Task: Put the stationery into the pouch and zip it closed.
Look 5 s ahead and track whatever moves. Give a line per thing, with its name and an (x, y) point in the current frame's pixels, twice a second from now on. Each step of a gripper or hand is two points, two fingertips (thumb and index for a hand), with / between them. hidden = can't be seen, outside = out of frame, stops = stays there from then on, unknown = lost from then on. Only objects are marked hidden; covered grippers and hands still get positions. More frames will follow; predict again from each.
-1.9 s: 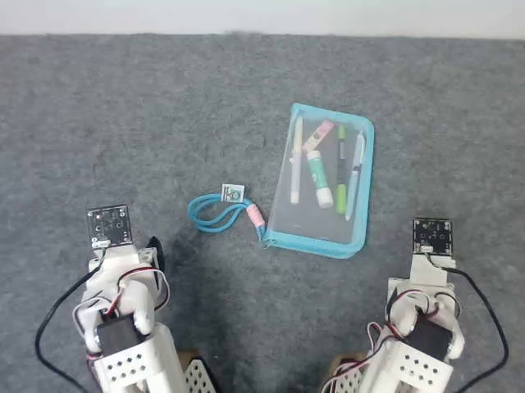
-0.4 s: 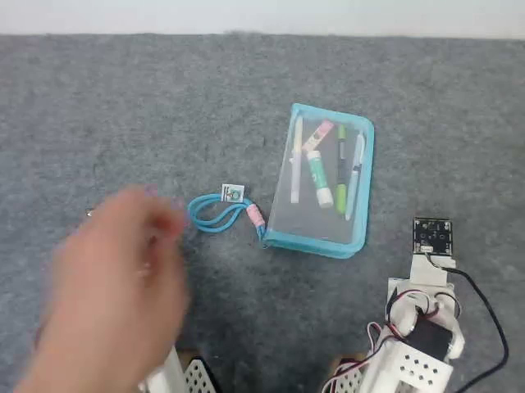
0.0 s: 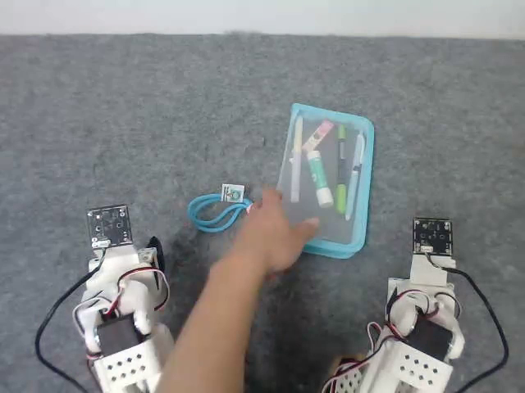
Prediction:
translucent blue-edged zipper pouch: (320, 180) (326, 113) hidden hidden hidden hidden hidden hidden hidden hidden hidden
human hand: (317, 223)/(270, 188) (313, 117)/(277, 87) outside outside outside outside outside outside outside outside outside

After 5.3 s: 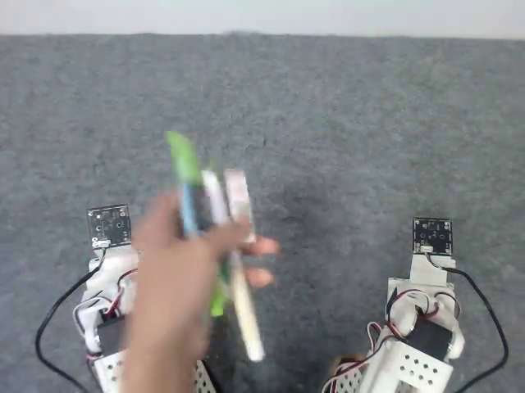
green and black marker: (199, 223) (282, 274) (314, 244) (345, 214) stops
light blue pen: (195, 250) (271, 275) (287, 269) (303, 263) (303, 263) (303, 263) (329, 275) stops
white and cream pen: (233, 265) (286, 317) (323, 308) (360, 300) (361, 300) (365, 279) stops
green and white glue stick: hidden hidden hidden (354, 266) (354, 266) (349, 253) (354, 255) stops
pink eraser: (240, 205) (306, 276) (317, 258) (328, 240) (328, 240) (327, 238) (341, 239) stops
left gripper: (138, 242)/(154, 237) (138, 242)/(154, 237) (151, 239)/(169, 236) (165, 236)/(183, 235) (180, 234)/(199, 237) stops
human hand: (249, 227)/(277, 246) (303, 296)/(314, 306) (320, 331)/(336, 318) (338, 365)/(358, 330) (330, 372)/(364, 325) (336, 339)/(357, 282) (326, 345)/(326, 264) outside outside outside outside

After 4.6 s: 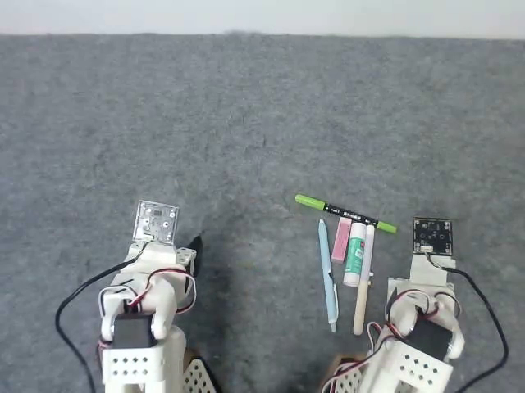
translucent blue-edged zipper pouch: hidden hidden hidden hidden (134, 200) (266, 190) (273, 205) stops
left gripper: (180, 234)/(199, 237) (180, 234)/(199, 237) (180, 234)/(199, 237) (180, 234)/(199, 237) (180, 234)/(199, 237) (180, 234)/(199, 237) (180, 234)/(199, 237) (180, 234)/(199, 237) (178, 239)/(199, 242) (163, 246)/(183, 247) (154, 247)/(174, 248)
right gripper: (423, 262)/(415, 262) (423, 262)/(415, 262) (423, 262)/(415, 262) (423, 262)/(415, 262) (423, 262)/(415, 262) (423, 262)/(415, 262) (423, 262)/(415, 262) (413, 259)/(405, 260) (384, 253)/(377, 256) (376, 247)/(369, 251) (342, 247)/(335, 252)
human hand: outside outside outside outside outside (229, 231)/(201, 209) (202, 210)/(171, 188) outside outside outside outside

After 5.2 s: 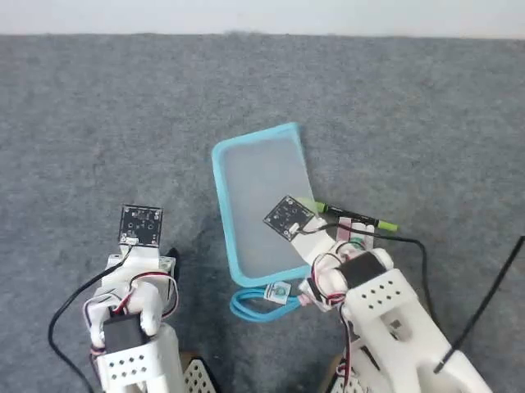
translucent blue-edged zipper pouch: (271, 205) (257, 189) (253, 185) (251, 183) (250, 181) (249, 181) (249, 181) (255, 173) (258, 163) (252, 159) (246, 156)
green and black marker: (345, 214) hidden hidden hidden (348, 214) (348, 214) (348, 214) (349, 202) (349, 201) hidden hidden
light blue pen: hidden (334, 276) (334, 276) (334, 276) (334, 276) (334, 276) (334, 276) (334, 259) stops
pink eraser: (342, 239) hidden hidden hidden hidden hidden hidden (349, 224) (349, 224) hidden hidden
left gripper: (154, 247)/(174, 248) (154, 247)/(174, 248) (154, 247)/(174, 248) (154, 247)/(174, 248) (154, 247)/(174, 248) (154, 247)/(174, 248) (154, 247)/(174, 248) (153, 239)/(171, 240) (148, 235)/(167, 238) (167, 218)/(187, 222) (185, 202)/(208, 205)
right gripper: (317, 249)/(310, 255) (319, 226)/(311, 231) (318, 229)/(308, 234) (315, 238)/(304, 243) (313, 246)/(299, 252) (310, 248)/(300, 253) (307, 248)/(301, 251) (340, 206)/(334, 208) (345, 183)/(339, 186) (334, 181)/(328, 183) (324, 178)/(318, 181)

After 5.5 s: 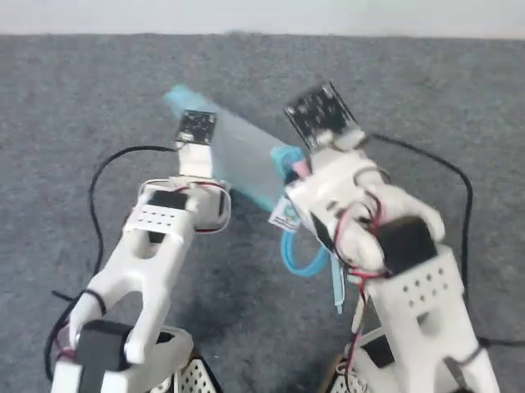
translucent blue-edged zipper pouch: (240, 152) (224, 160) (207, 168) (201, 178) (199, 186) (202, 188) (202, 184) (201, 180) (198, 175) (216, 170) (249, 164)
left gripper: (203, 185)/(228, 188) (177, 181)/(208, 183) (151, 176)/(187, 177) (176, 193)/(221, 201) (208, 212)/(261, 228) (213, 213)/(268, 230) (211, 208)/(269, 221) (215, 210)/(274, 226) (207, 201)/(268, 214) (192, 191)/(251, 200) (175, 185)/(232, 192)
right gripper: (313, 175)/(308, 179) (307, 198)/(301, 201) (300, 220)/(295, 224) (297, 221)/(292, 226) (295, 217)/(290, 222) (294, 215)/(289, 220) (291, 211)/(286, 216) (292, 200)/(287, 204) (290, 202)/(285, 207) (298, 206)/(293, 211) (313, 206)/(307, 211)

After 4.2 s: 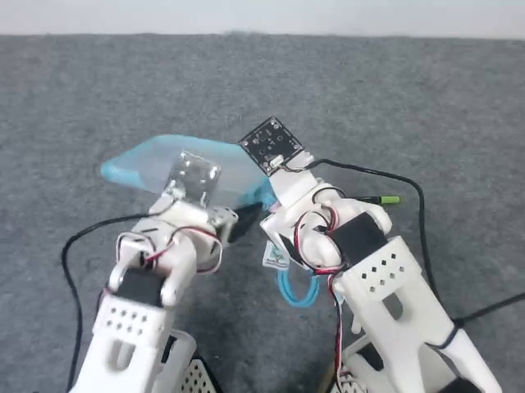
translucent blue-edged zipper pouch: (197, 174) (229, 168) (262, 162) (259, 160) (249, 157) (248, 157) (248, 151) (249, 141) (252, 144) stops
left gripper: (202, 194)/(262, 205) (185, 189)/(244, 196) (168, 183)/(225, 188) (167, 192)/(230, 199) (172, 202)/(239, 212) (174, 196)/(240, 206) (173, 187)/(233, 194) (171, 181)/(221, 184) (171, 183)/(224, 188) (171, 183)/(228, 186) (171, 183)/(231, 185)
right gripper: (289, 206)/(284, 211) (304, 206)/(299, 211) (319, 206)/(313, 211) (302, 205)/(297, 210) (284, 197)/(279, 202) (284, 194)/(279, 199) (283, 207)/(276, 214) (280, 227)/(270, 237) (272, 230)/(259, 242) (274, 228)/(263, 237) (276, 222)/(269, 228)

